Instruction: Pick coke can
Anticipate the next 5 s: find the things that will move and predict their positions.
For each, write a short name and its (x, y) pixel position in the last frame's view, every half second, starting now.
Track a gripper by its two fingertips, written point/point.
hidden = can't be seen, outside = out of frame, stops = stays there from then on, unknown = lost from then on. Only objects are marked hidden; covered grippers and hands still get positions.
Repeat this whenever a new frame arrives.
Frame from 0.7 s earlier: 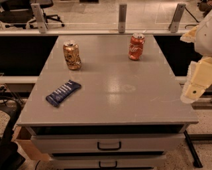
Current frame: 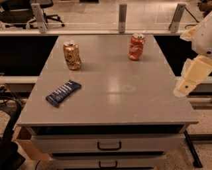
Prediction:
robot gripper: (178, 94)/(181, 37) (169, 84)/(182, 37) (160, 75)/(183, 37) (154, 67)/(184, 35) (153, 64)/(185, 34) (146, 64)/(176, 38) (139, 62)/(167, 40) (132, 60)/(157, 41) (127, 57)/(149, 41) (125, 52)/(140, 41) (126, 50)/(135, 42)

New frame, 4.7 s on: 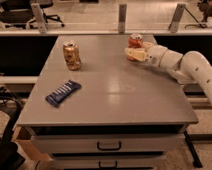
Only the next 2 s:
red coke can: (135, 47) (134, 48) (133, 48) (133, 44) (135, 33)
robot gripper: (126, 50)/(136, 42) (126, 50)/(135, 42) (125, 50)/(134, 42) (126, 46)/(134, 39) (128, 36)/(137, 28)

